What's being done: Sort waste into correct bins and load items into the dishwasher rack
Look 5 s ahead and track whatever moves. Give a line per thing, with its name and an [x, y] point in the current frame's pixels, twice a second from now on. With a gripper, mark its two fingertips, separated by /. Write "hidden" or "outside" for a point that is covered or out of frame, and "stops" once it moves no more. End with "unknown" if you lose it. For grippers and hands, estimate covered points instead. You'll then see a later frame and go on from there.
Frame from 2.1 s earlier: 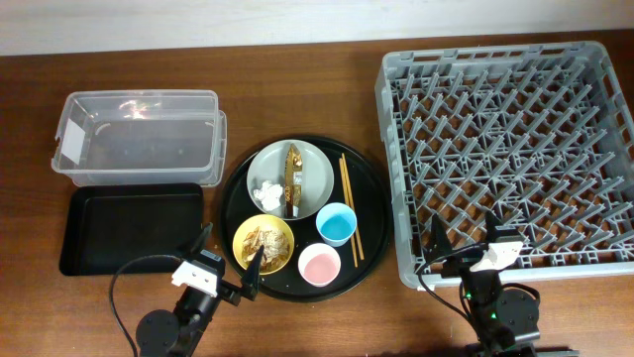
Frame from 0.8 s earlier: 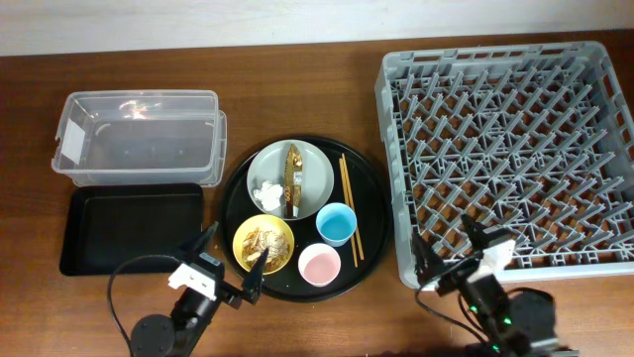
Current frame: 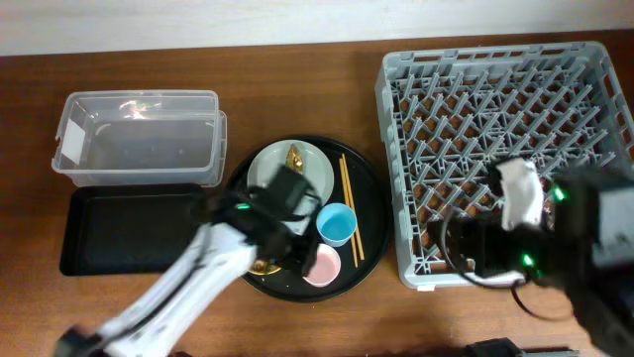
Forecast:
pink cup: [319, 265] [323, 245] [346, 207] [350, 214] [369, 200] [466, 212] [466, 217] stops
blue cup: [336, 224] [336, 224] [336, 224] [336, 224] [336, 224] [336, 224] [336, 224] [338, 213] [343, 201] [416, 202] [519, 204]
robot's left gripper: [285, 247]/[313, 257] [306, 238]/[306, 238] [336, 197]/[336, 197] [341, 203]/[341, 203] [341, 198]/[344, 210] [286, 201]/[325, 213] [271, 197]/[313, 209] [318, 220]/[318, 220] [326, 186]/[326, 186] [326, 183]/[329, 194] [285, 189]/[318, 201]
robot's right gripper: [429, 225]/[476, 216] [433, 233]/[480, 224] [363, 249]/[376, 207] [361, 241]/[374, 197] [368, 232]/[378, 205] [481, 225]/[515, 237] [447, 202]/[498, 219] [453, 233]/[506, 243] [391, 227]/[408, 196] [364, 218]/[371, 201] [529, 218]/[557, 237]

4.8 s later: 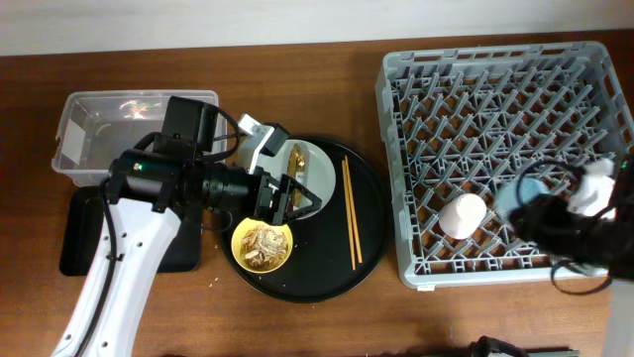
blue cup: [521, 199] [517, 211] stops
yellow bowl: [262, 243] [262, 243] [262, 243] [263, 251] [199, 219] [168, 205] [171, 209] [215, 226] [267, 249] [273, 254] [273, 254]
food scraps: [263, 246] [263, 246] [263, 246] [265, 254] [192, 225] [153, 217] [149, 229] [148, 235] stops
gold wrapper: [293, 180] [293, 180] [293, 180] [293, 180] [293, 180] [293, 180] [293, 180] [293, 180] hidden [293, 180] [236, 146]
robot's left gripper: [288, 187]/[320, 200] [284, 189]/[318, 201] [276, 215]/[315, 225] [299, 248]/[299, 248] [202, 192]/[202, 192] [147, 189]/[147, 189] [146, 189]/[146, 189] [226, 217]/[226, 217] [279, 251]/[302, 255] [279, 164]/[304, 170] [287, 163]/[287, 163]
robot's right gripper: [514, 217]/[540, 234] [508, 198]/[545, 224] [486, 204]/[533, 224] [480, 215]/[526, 234] [480, 216]/[526, 234] [480, 216]/[526, 235] [479, 217]/[525, 236] stops

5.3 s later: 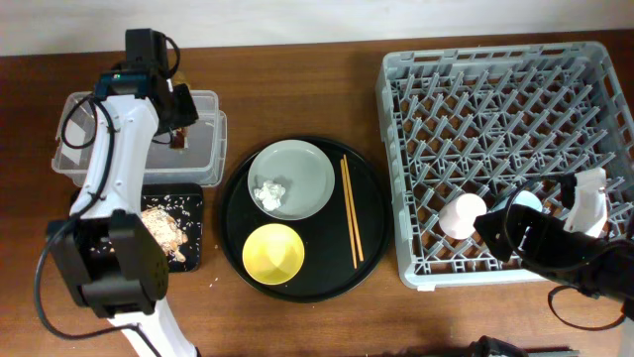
yellow bowl: [273, 254] [273, 254] [273, 254] [273, 254] [273, 254] [273, 254] [273, 254] [273, 254] [319, 232] [434, 176] [522, 134]
gold wrapper: [178, 111] hidden hidden [189, 147] stops
crumpled white tissue: [268, 194] [268, 194] hidden hidden hidden [167, 129] stops
robot's left gripper: [166, 116]/[186, 110] [255, 189]/[285, 191] [221, 129]/[221, 129] [183, 135]/[240, 135] [143, 152]/[220, 164] [179, 220]/[236, 230] [186, 222]/[240, 232] stops
robot's right gripper: [478, 221]/[523, 241] [478, 224]/[523, 244] [478, 224]/[523, 244] [487, 227]/[538, 249] [488, 228]/[539, 250] [488, 227]/[539, 249] [488, 228]/[539, 249] [369, 250]/[416, 236] [311, 256]/[320, 257] [479, 168]/[480, 168] [532, 141]/[533, 141]

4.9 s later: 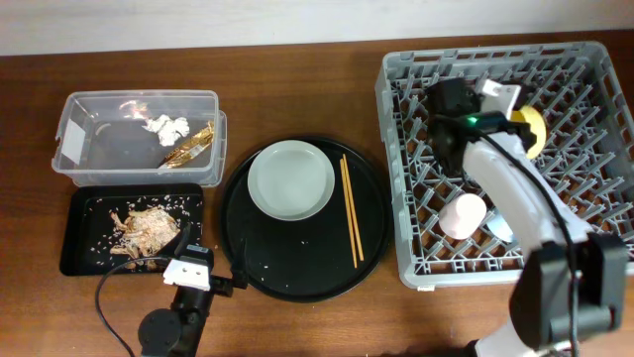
yellow bowl: [526, 132] [504, 141] [481, 149] [468, 155] [468, 155] [468, 155] [468, 155] [468, 155] hidden [468, 155] hidden
grey plate: [290, 179] [287, 187] [283, 194] [281, 198] hidden hidden [527, 130] stops
wooden chopstick: [348, 213] [348, 212] [348, 211] [348, 210] [348, 210] [348, 210] [348, 210] [343, 219] [412, 162] [413, 184] [413, 184]
wooden chopstick: [353, 207] [352, 206] [352, 205] [352, 204] [352, 204] [352, 204] [352, 204] [354, 204] [354, 204] [354, 204] [383, 146]
robot's right gripper: [536, 139]/[536, 139] [445, 151]/[467, 147] [310, 204]/[330, 211] [359, 175]/[359, 175] [587, 119]/[587, 119] [501, 115]/[534, 112] [333, 223]/[352, 218] [345, 231]/[345, 231] [416, 168]/[418, 168] [338, 204]/[358, 201] [363, 234]/[363, 234]

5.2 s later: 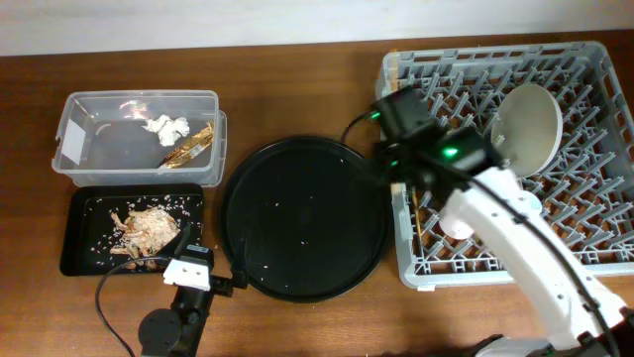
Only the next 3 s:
wooden chopstick: [394, 123] [409, 168] [412, 177] stops
robot's right gripper: [401, 157]/[401, 157] [399, 180]/[444, 172] [484, 215]/[553, 207] [440, 216]/[491, 211] [434, 218]/[484, 213] stops

